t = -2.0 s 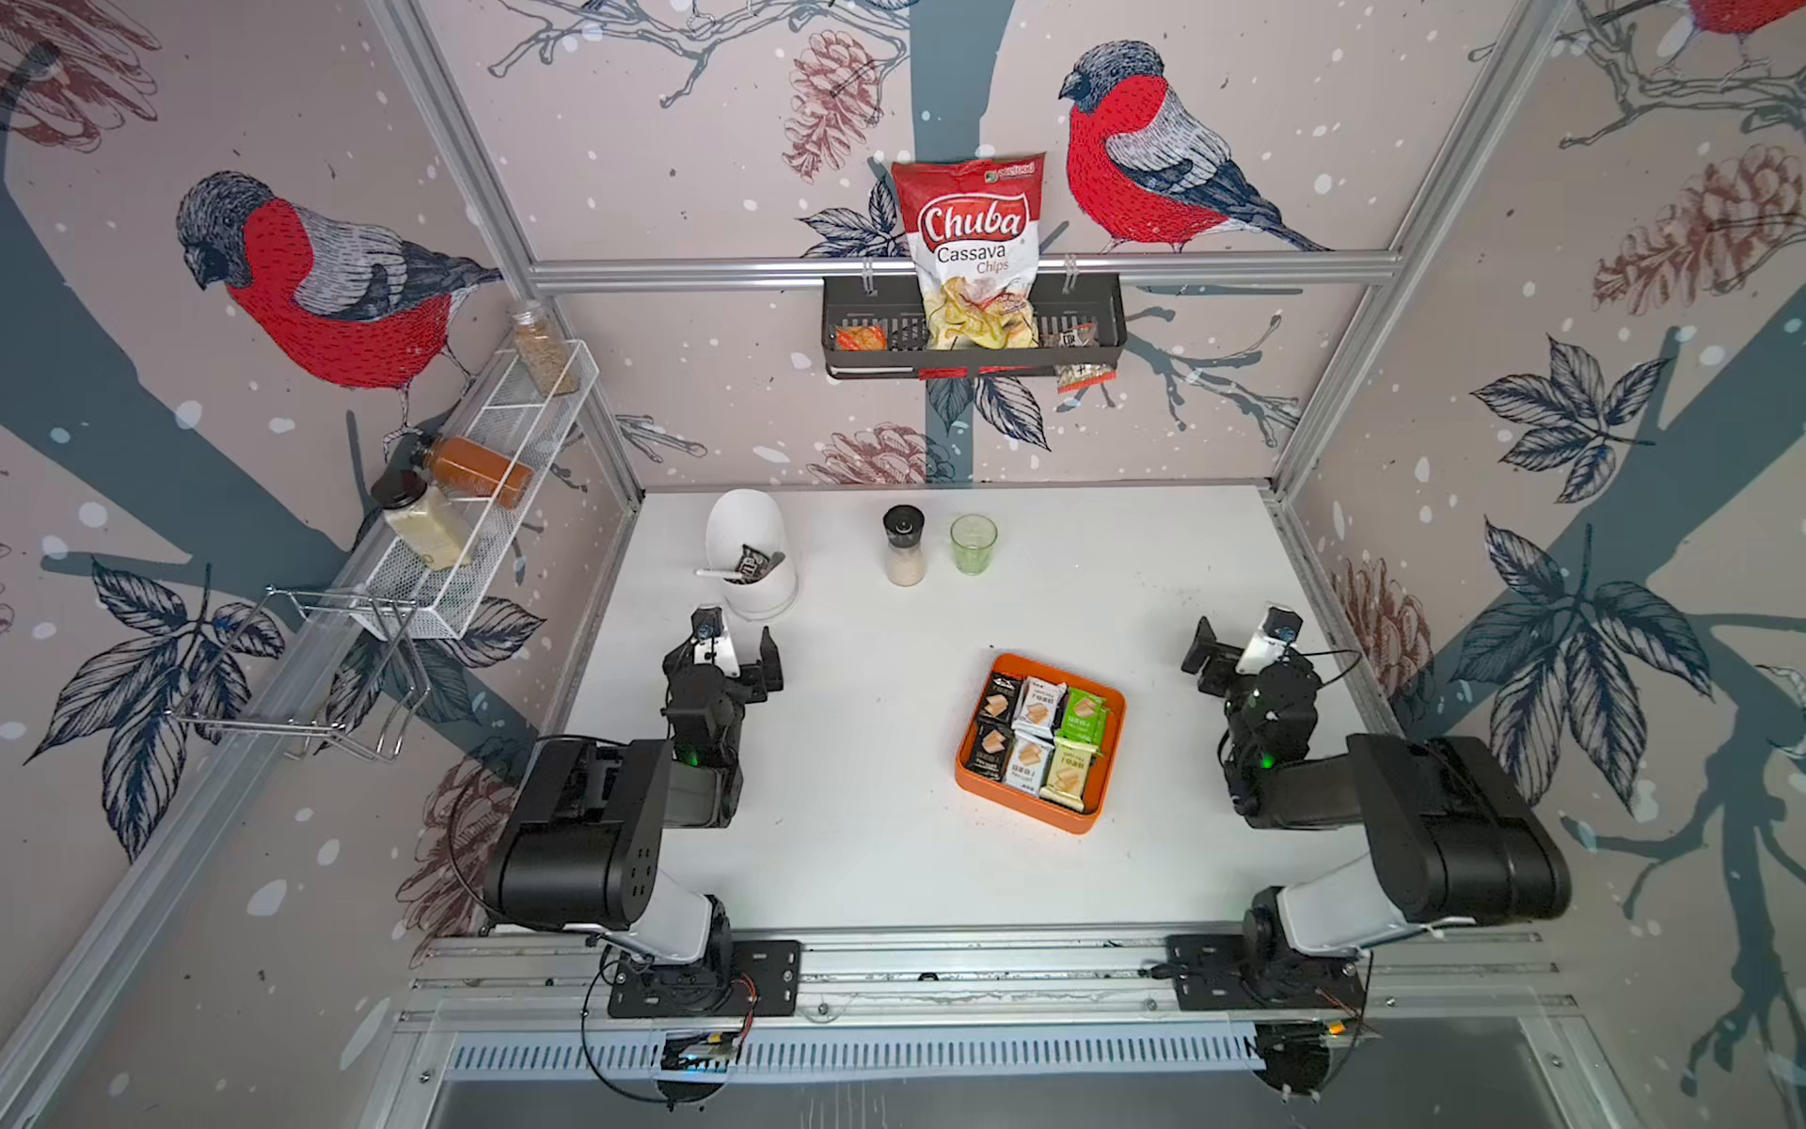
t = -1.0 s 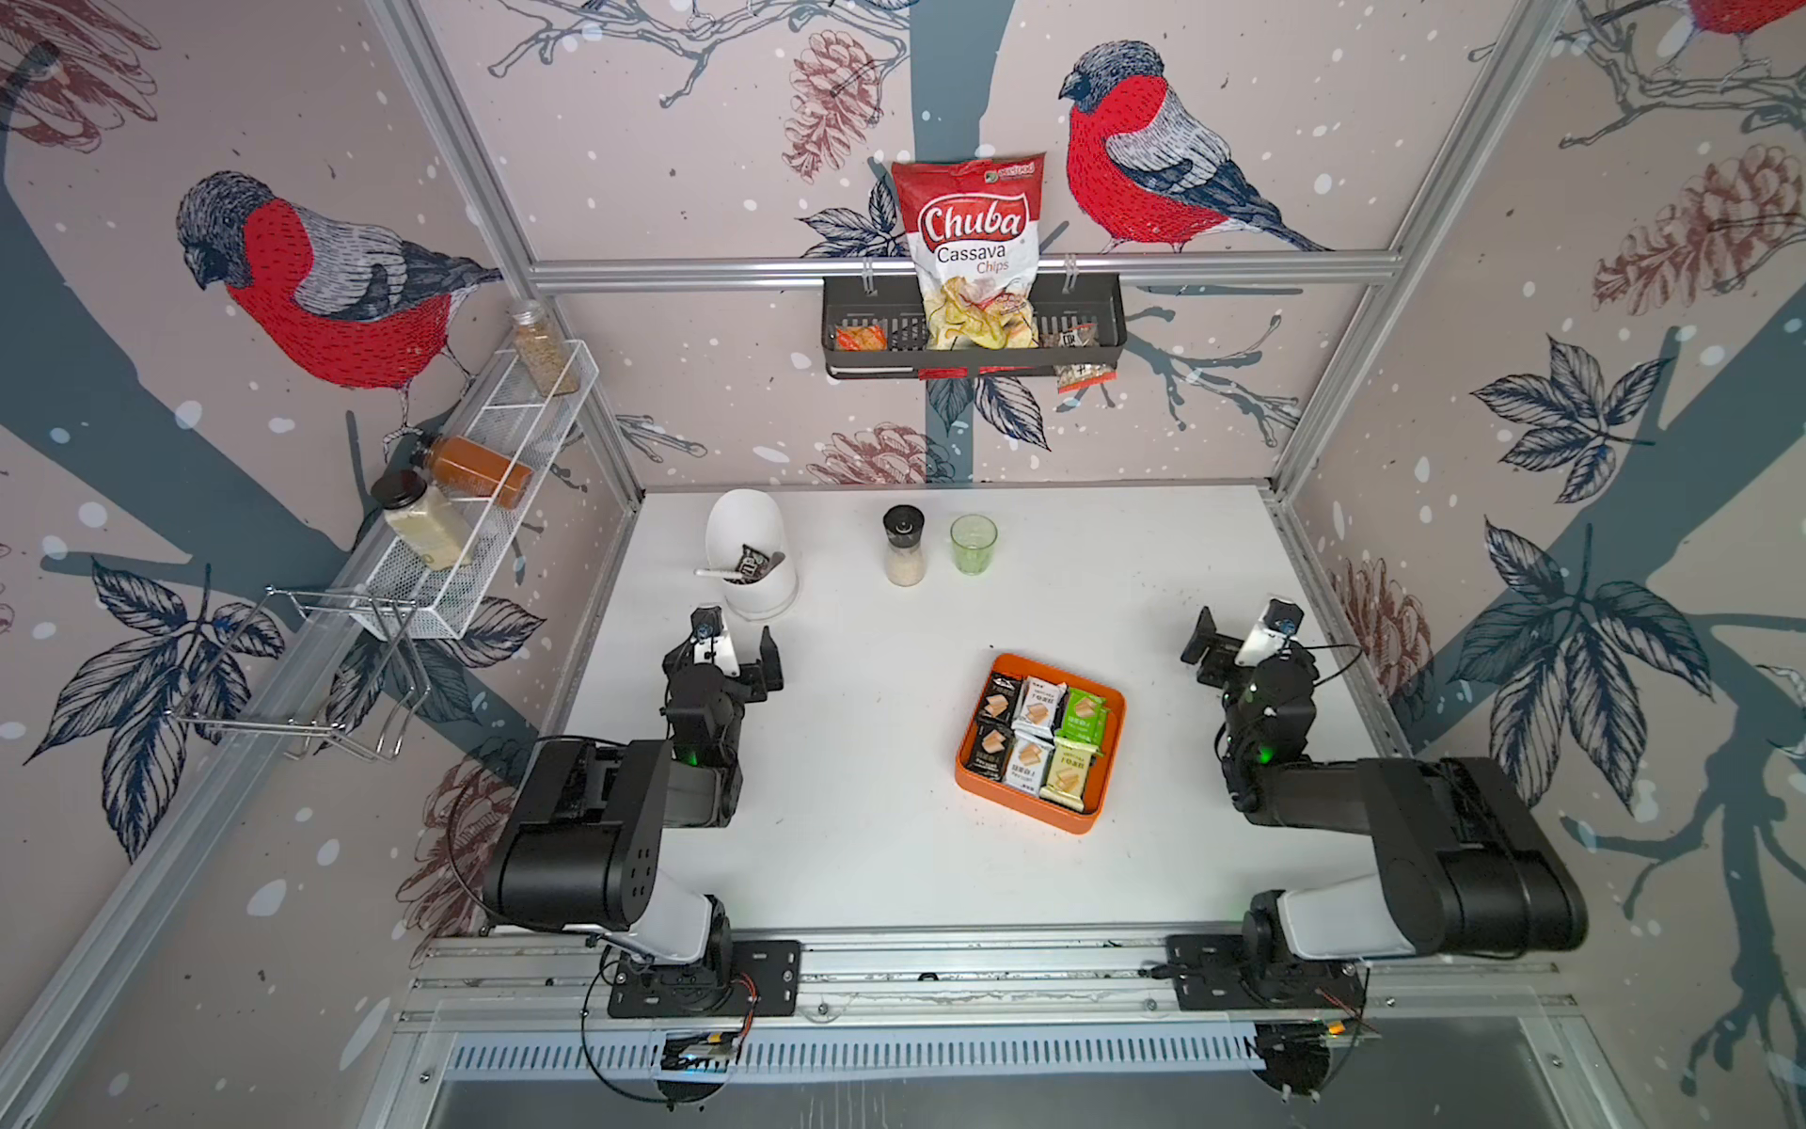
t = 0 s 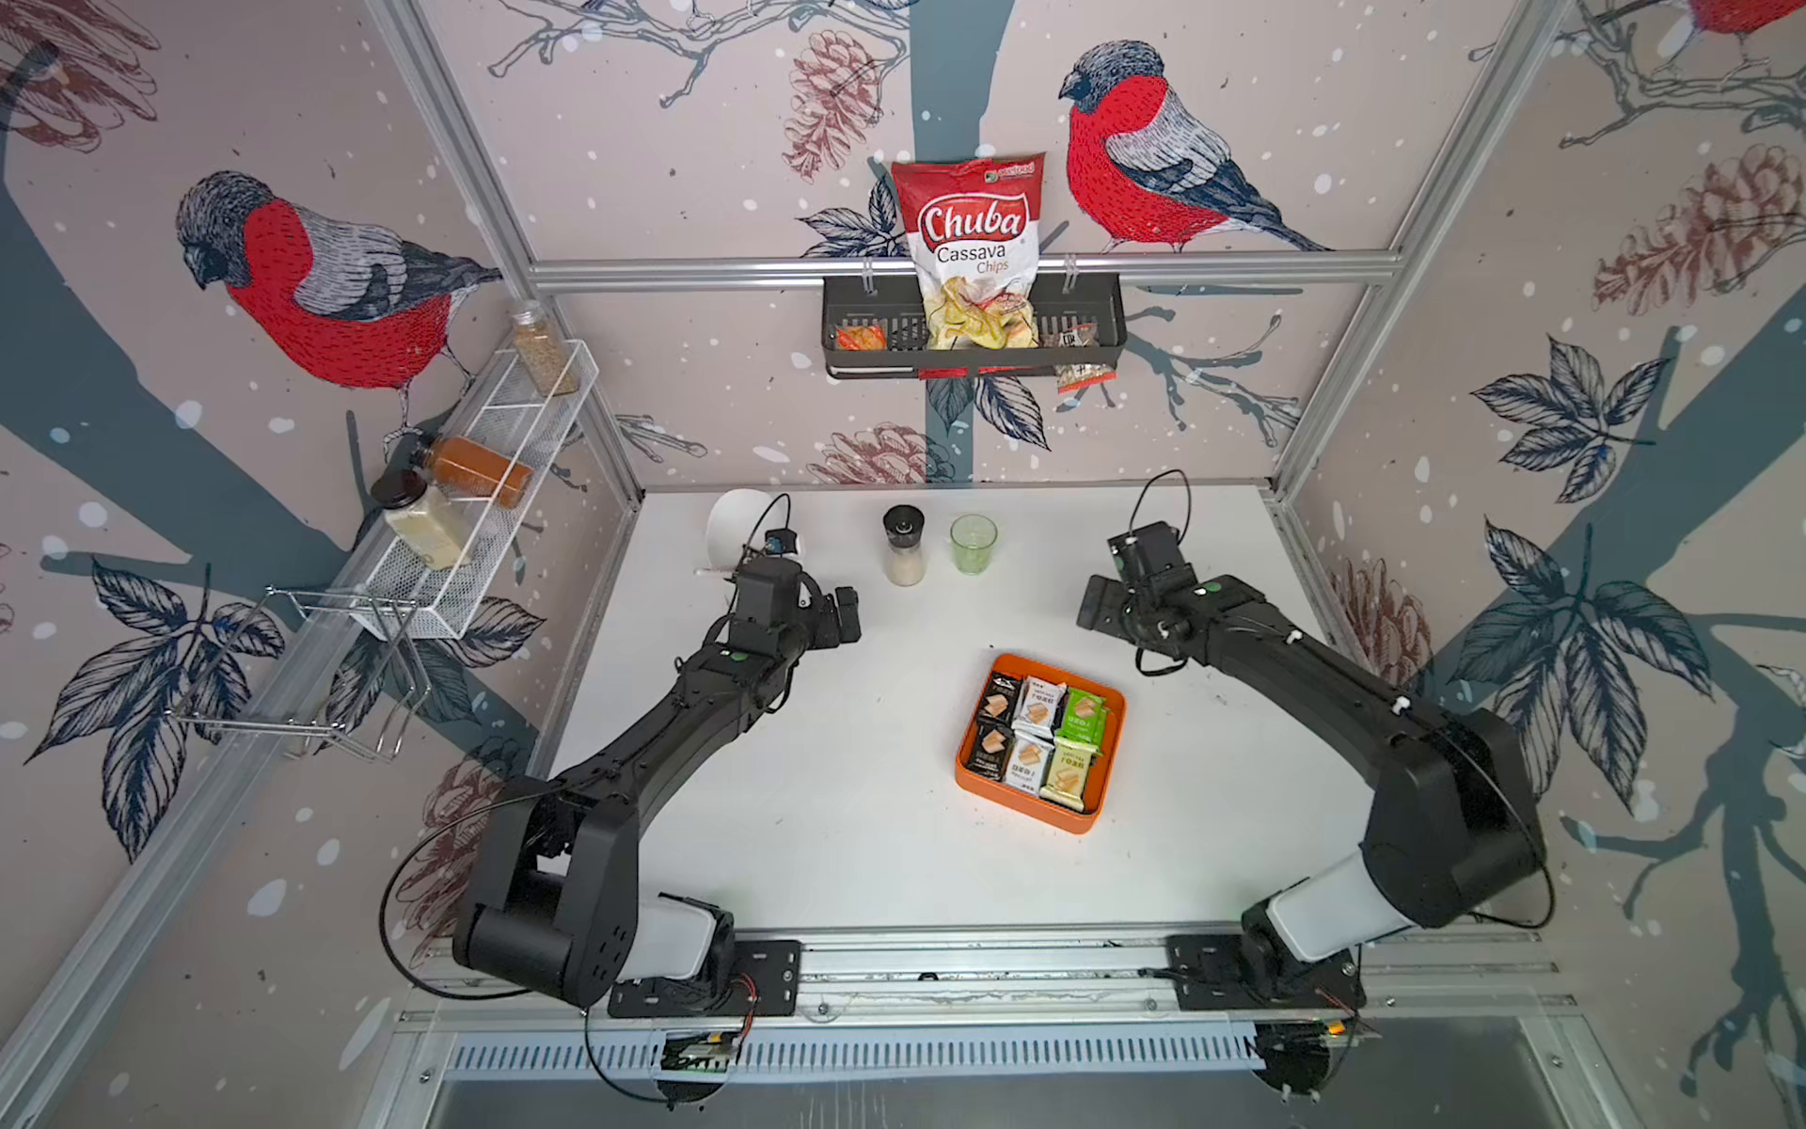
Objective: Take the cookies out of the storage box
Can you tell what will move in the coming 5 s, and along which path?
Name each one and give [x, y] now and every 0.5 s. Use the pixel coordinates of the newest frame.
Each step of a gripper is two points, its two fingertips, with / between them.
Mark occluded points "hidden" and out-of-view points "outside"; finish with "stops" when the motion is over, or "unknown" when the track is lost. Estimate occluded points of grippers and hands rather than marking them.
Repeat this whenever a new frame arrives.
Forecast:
orange storage box: [1041, 742] [1041, 742] [1041, 742] [1007, 725] [974, 706] stops
green cookie packet: [1081, 717] [1081, 717] [1081, 717] [1038, 692] [993, 669] stops
yellow cookie packet: [1067, 773] [1067, 773] [1067, 773] [1044, 751] [1010, 723] stops
white cookie packet: [1038, 706] [1038, 706] [1038, 706] [999, 692] [954, 677] stops
robot's left gripper: [790, 603]/[853, 596] [821, 620]/[880, 612] [822, 618]/[881, 610] [819, 616]/[878, 608] [807, 636]/[868, 629] [806, 641]/[867, 631] [833, 629]/[889, 615] [833, 634]/[889, 620] [825, 639]/[882, 625] stops
robot's right gripper: [1092, 606]/[1153, 626] [1097, 702]/[1138, 717] [1103, 718]/[1124, 726] [1077, 696]/[1079, 696] [1026, 660]/[1031, 659] [995, 638]/[1038, 630] [973, 643]/[1015, 638] [968, 647]/[1006, 642] stops

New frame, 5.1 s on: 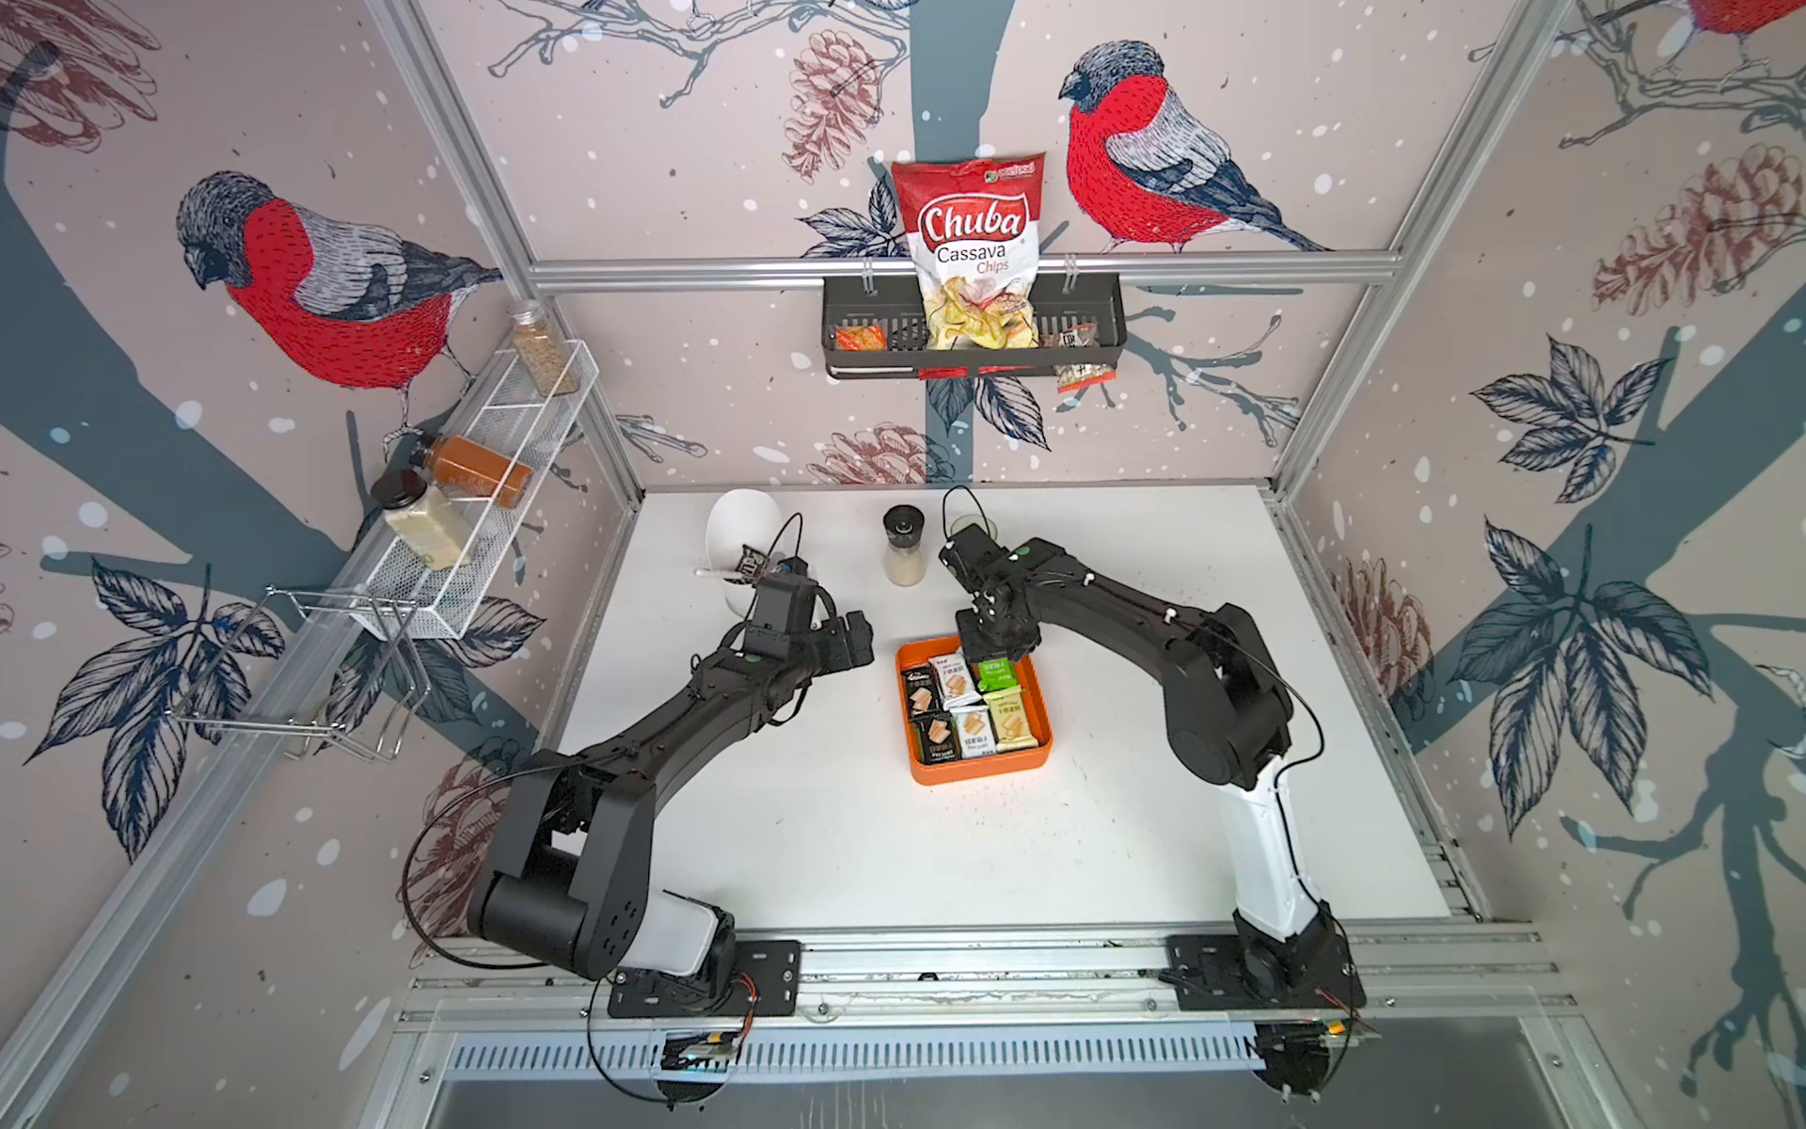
green cookie packet: [993, 669] [1010, 658] [1089, 621] [1092, 621] [1095, 621] [1095, 621] [1095, 621] hidden hidden hidden hidden
robot's right gripper: [972, 654]/[1001, 648] [984, 624]/[1013, 624] [1073, 601]/[1101, 606] [1082, 610]/[1111, 612] [1074, 597]/[1118, 599] [1022, 598]/[1062, 595] [970, 636]/[1007, 632] [975, 658]/[1011, 652] [980, 666]/[1019, 659] stops

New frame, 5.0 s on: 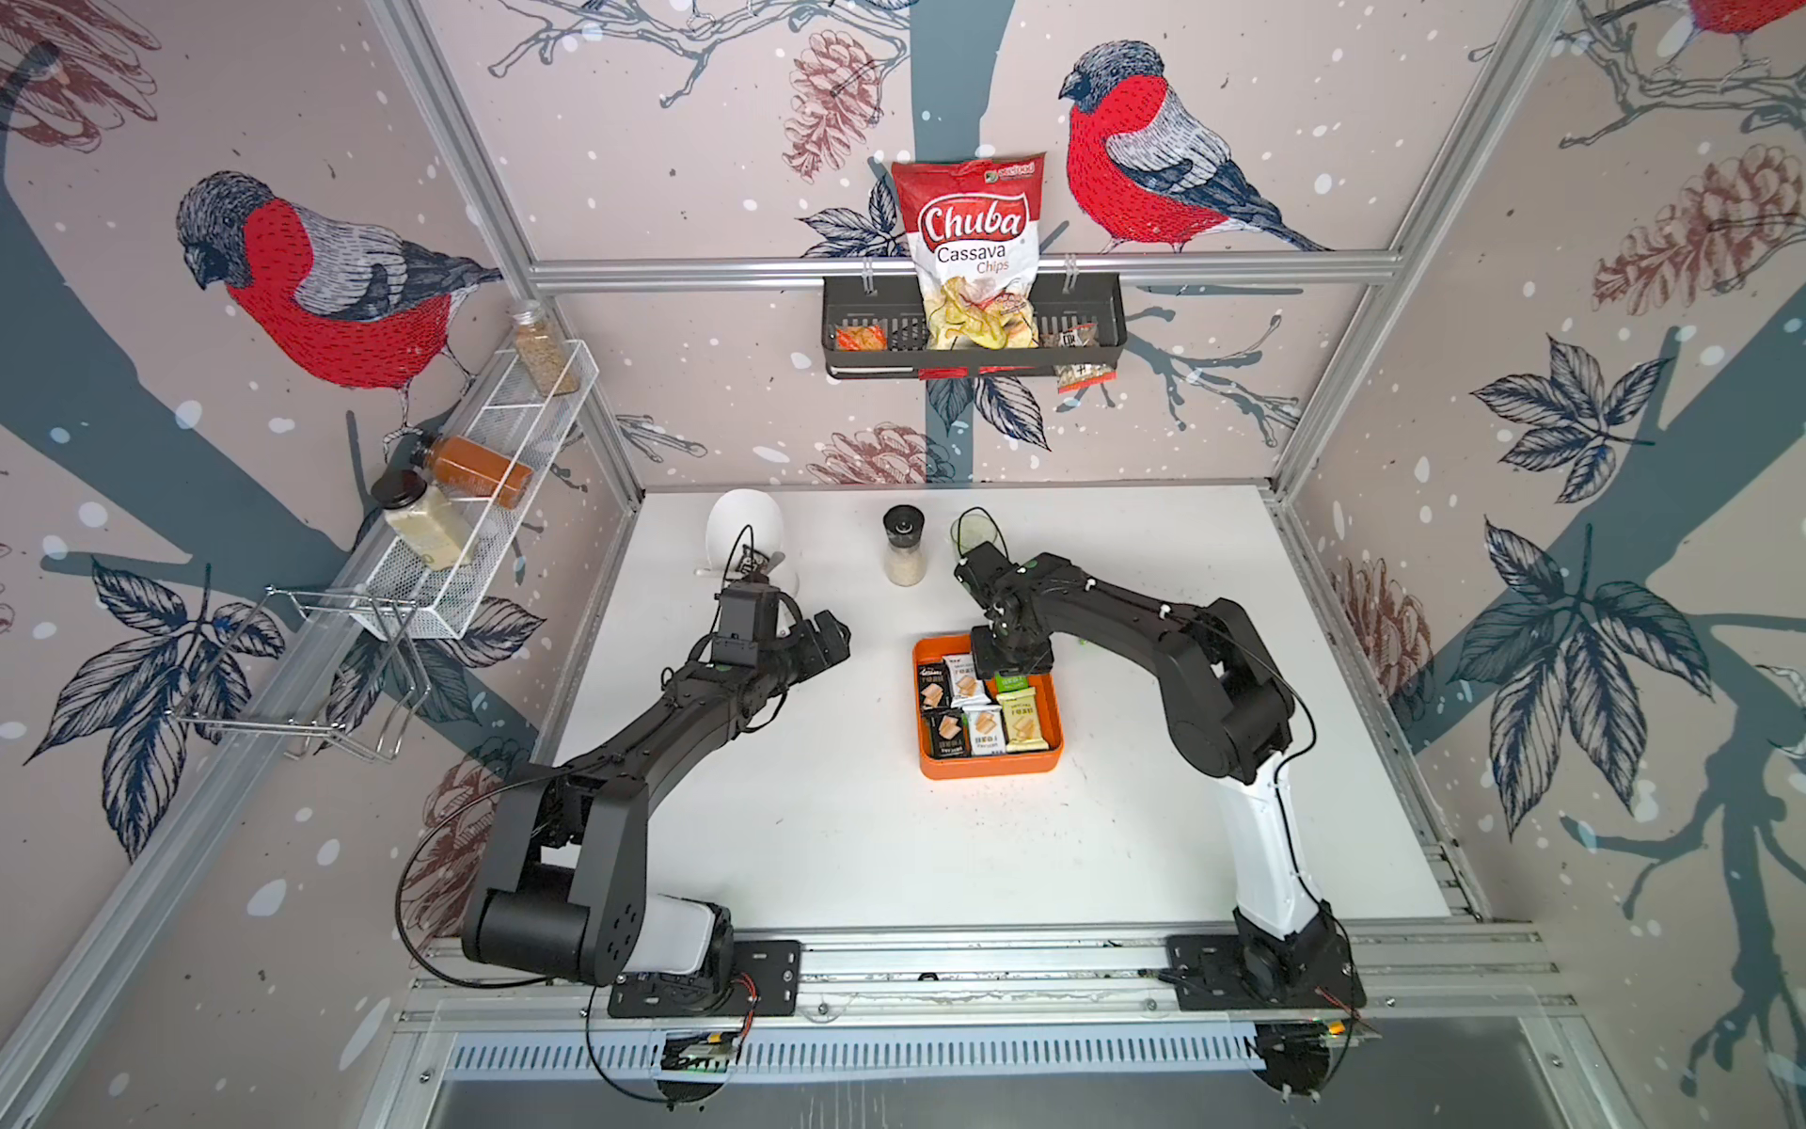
green cookie packet: [1010, 672] [1010, 672] [1005, 663] [1067, 641] [1141, 627] [1144, 619] [1140, 615] [1140, 615] hidden [1140, 615] [1140, 615]
robot's left gripper: [797, 660]/[847, 633] [798, 661]/[848, 634] [813, 650]/[864, 627] [850, 626]/[902, 610] [857, 623]/[910, 609] [843, 646]/[897, 631] stops
robot's right gripper: [985, 675]/[1021, 670] [990, 663]/[1017, 660] [984, 650]/[1011, 648] [1036, 625]/[1063, 628] [1134, 611]/[1161, 618] [1128, 609]/[1155, 615] [1105, 593]/[1145, 599] [1025, 607]/[1063, 607] [996, 696]/[1033, 691] [997, 713]/[1037, 706] [1002, 719]/[1042, 713]

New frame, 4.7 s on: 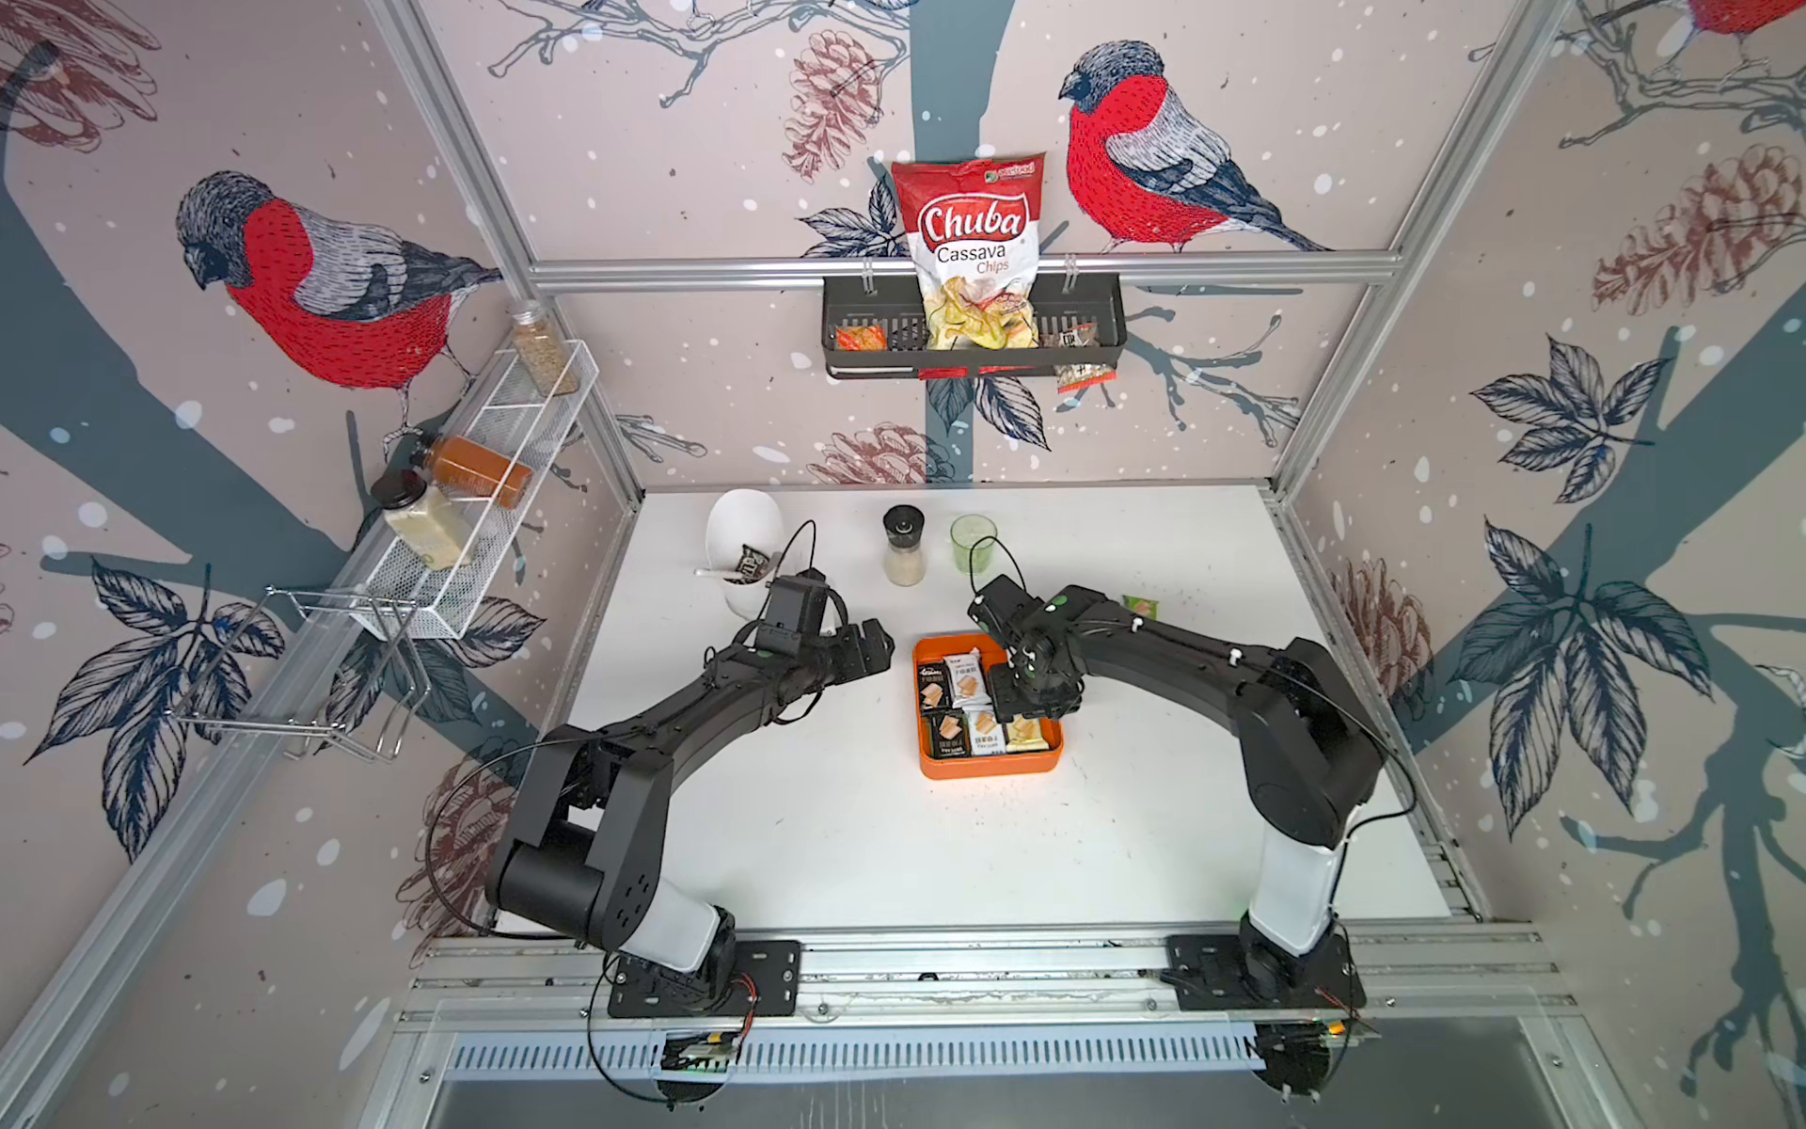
yellow cookie packet: [1021, 720] [1021, 720] [1015, 705] [1009, 690] [1071, 663] [1149, 634] [1170, 627] [1188, 620] [1188, 617] hidden [1188, 615]
robot's right gripper: [1003, 713]/[1043, 707] [1000, 722]/[1040, 717] [1003, 719]/[1031, 716] [991, 688]/[1019, 685] [1026, 624]/[1054, 627] [1147, 620]/[1175, 628] [1202, 611]/[1229, 620] [1170, 608]/[1205, 618] [1139, 587]/[1181, 594] [1030, 622]/[1067, 624] [986, 685]/[1015, 686]

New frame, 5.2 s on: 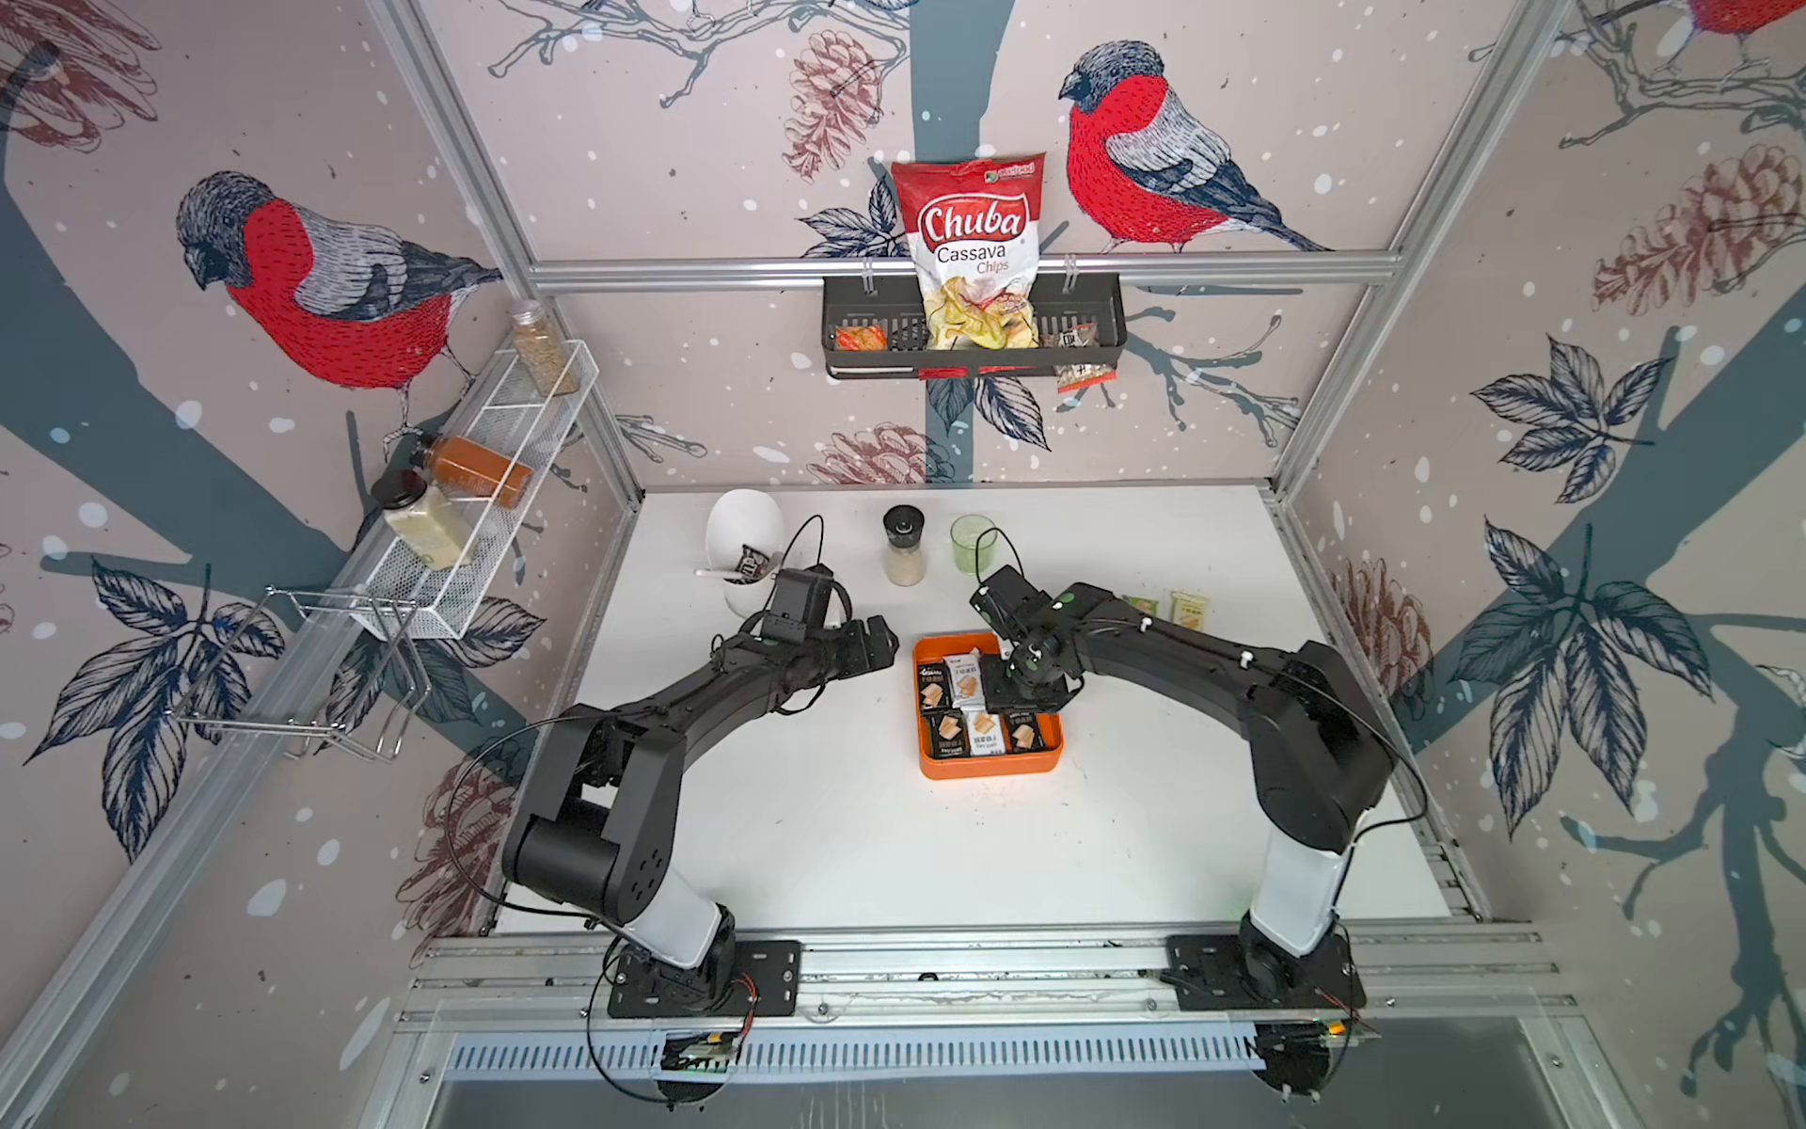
black cookie packet: [1021, 725] [1021, 725] [1021, 725] [1021, 725] [1025, 706] [1031, 673] [1051, 665] [1081, 673] [1112, 680] stops
robot's right gripper: [987, 706]/[1017, 705] [1004, 717]/[1034, 715] [997, 731]/[1038, 727] [998, 733]/[1035, 729] [1004, 714]/[1033, 711] [999, 670]/[1028, 669] [1070, 641]/[1100, 645] [1111, 669]/[1141, 676] [1094, 670]/[1123, 676] [1085, 669]/[1125, 676] [1059, 634]/[1100, 639]

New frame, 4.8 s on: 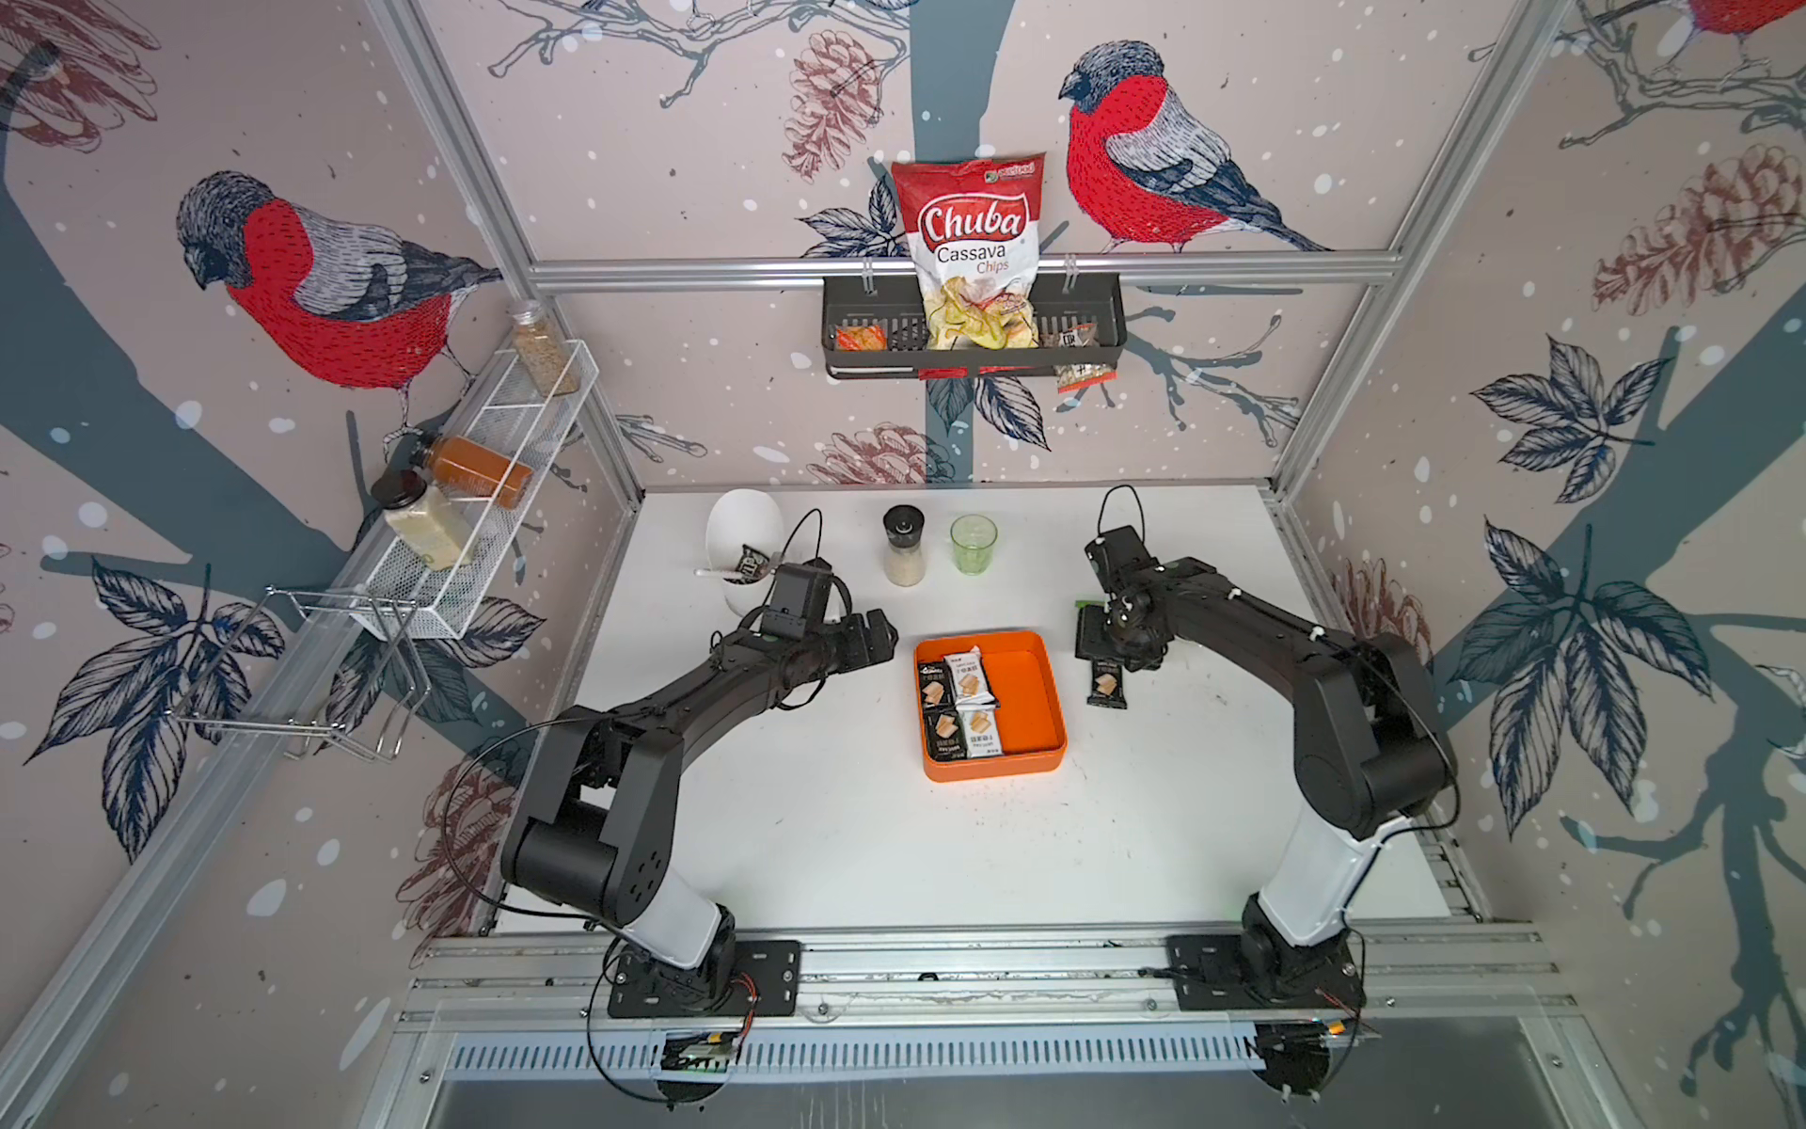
white cookie packet: [968, 677] [968, 677] [968, 677] [970, 680] [973, 682] [978, 681] [985, 676] [1027, 663] [1106, 663] [1163, 679] [1156, 675]
robot's right gripper: [1082, 651]/[1123, 657] [1012, 624]/[1053, 625] [963, 648]/[1003, 645] [945, 668]/[984, 664] [947, 673]/[984, 668] [957, 678]/[989, 672] [961, 666]/[989, 662] [995, 645]/[1023, 645] [1098, 638]/[1126, 645] [1154, 666]/[1183, 675] [1141, 665]/[1169, 672]

